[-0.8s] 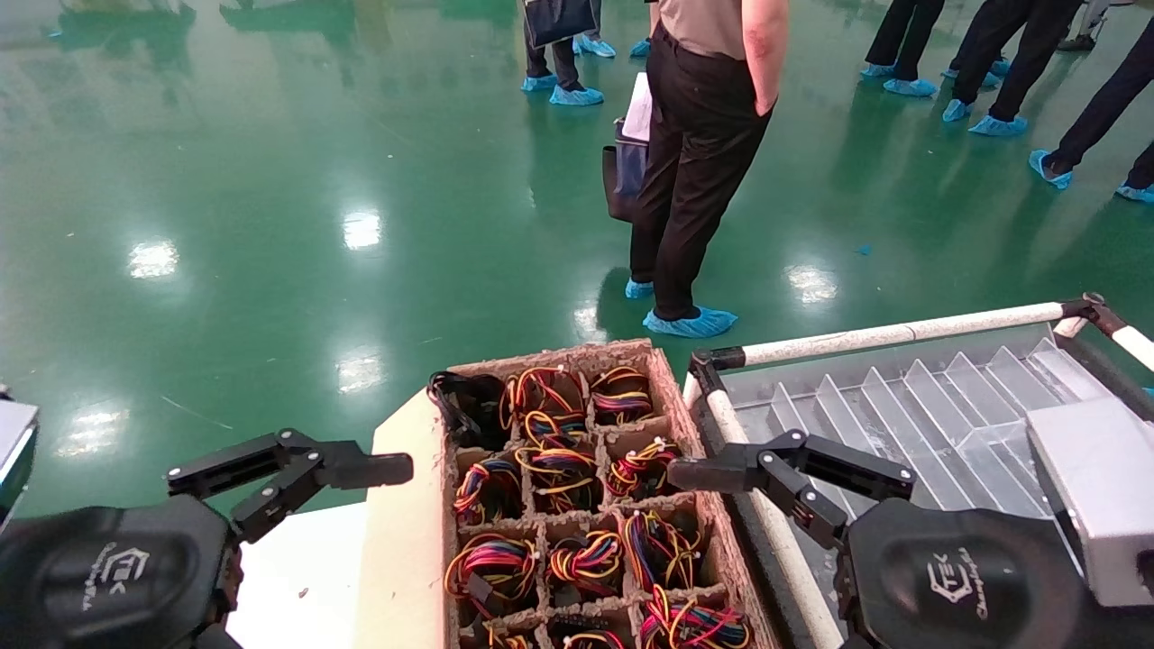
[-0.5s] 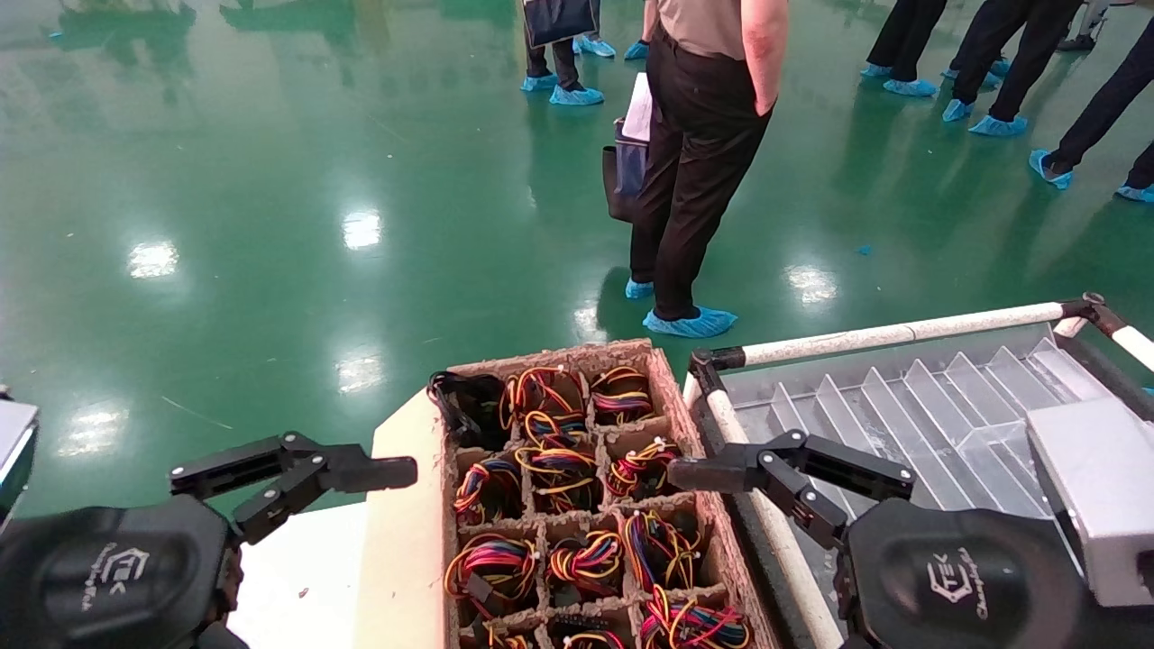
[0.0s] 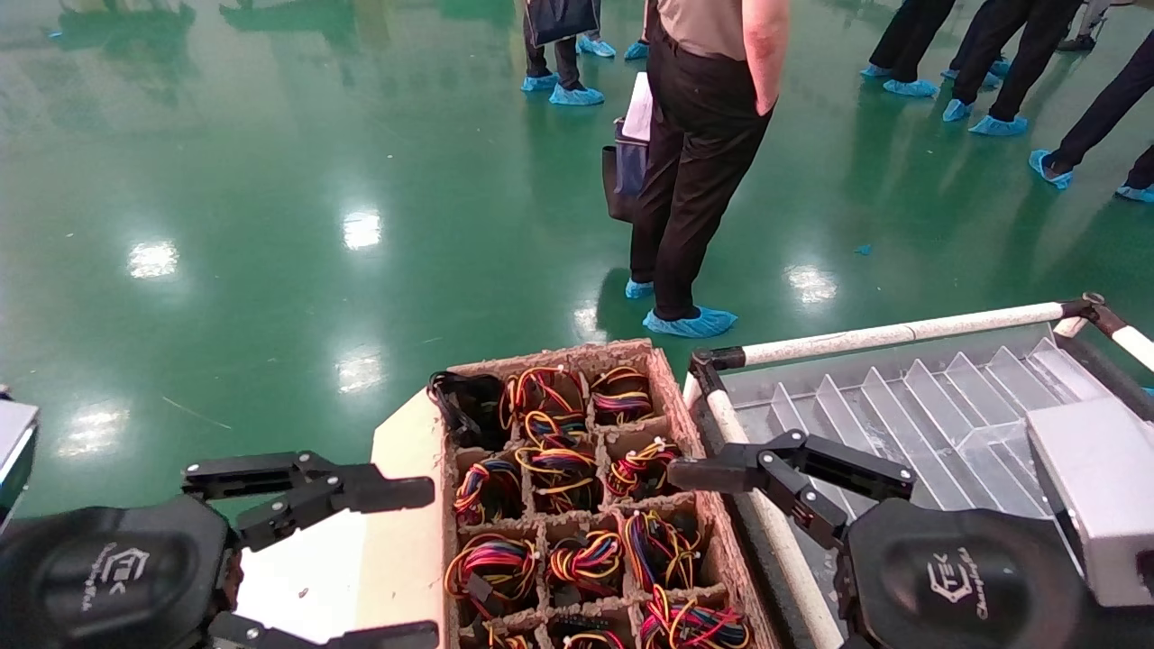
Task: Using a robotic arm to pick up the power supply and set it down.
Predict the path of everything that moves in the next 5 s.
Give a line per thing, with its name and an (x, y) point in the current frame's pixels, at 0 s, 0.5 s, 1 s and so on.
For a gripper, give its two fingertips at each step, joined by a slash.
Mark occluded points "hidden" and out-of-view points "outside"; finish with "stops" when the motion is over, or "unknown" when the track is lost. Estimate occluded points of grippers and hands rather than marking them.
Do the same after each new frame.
power supply with colored cables: (694, 629) (694, 629) (694, 629) (694, 629) (694, 629) (688, 618) (692, 513) (726, 351) (767, 296) (781, 334) (775, 361)
robot's left gripper: (423, 641)/(425, 481) (441, 589)/(441, 516) (446, 559)/(445, 541) (446, 556)/(445, 545) (444, 573)/(444, 529) (432, 620)/(432, 494) outside/(416, 471) outside/(411, 465) stops
robot's right gripper: outside/(683, 512) (689, 629)/(703, 514) outside/(719, 576) outside/(723, 596) outside/(723, 613) (727, 637)/(727, 621) (722, 479)/(723, 473) (780, 219)/(782, 214) (817, 206)/(820, 202) (827, 261)/(829, 257) (795, 287)/(797, 283)

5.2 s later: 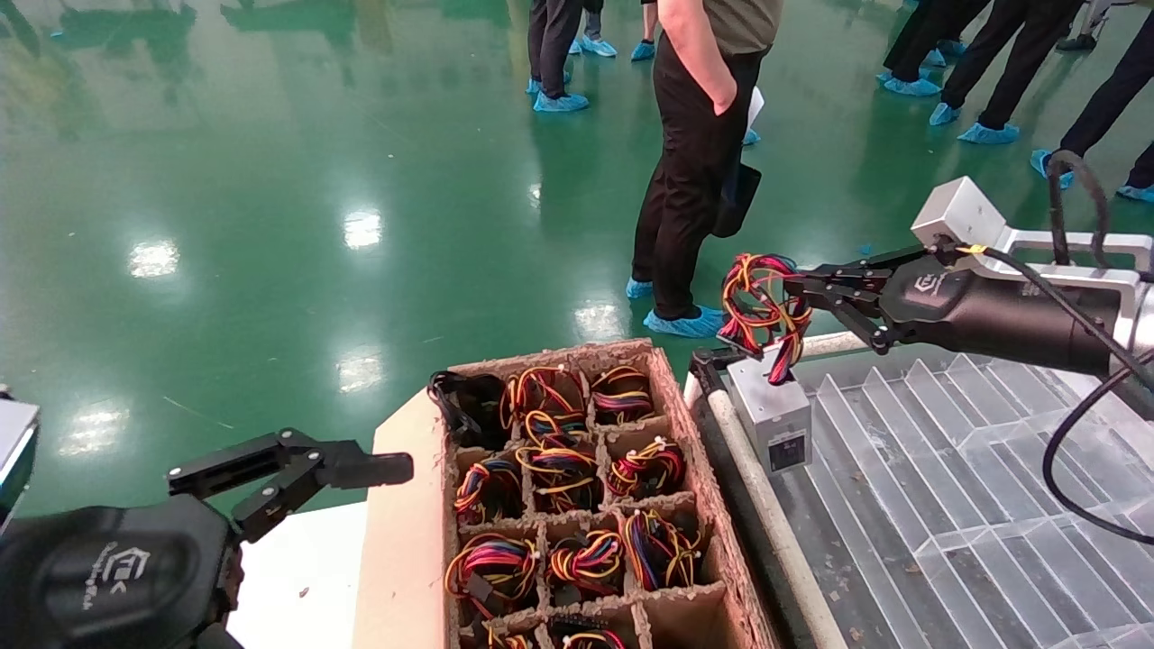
power supply with colored cables: (768, 368) (793, 364) (793, 366) (792, 367) (771, 378) (759, 393) stops
robot's right gripper: (794, 289)/(796, 286) (834, 289)/(836, 287) (844, 290)/(846, 287) (840, 295)/(846, 289) (820, 295)/(840, 276) (795, 293)/(834, 256) (768, 307)/(812, 255) (733, 360)/(770, 291) (695, 504)/(714, 394) outside/(684, 497) outside/(683, 501)

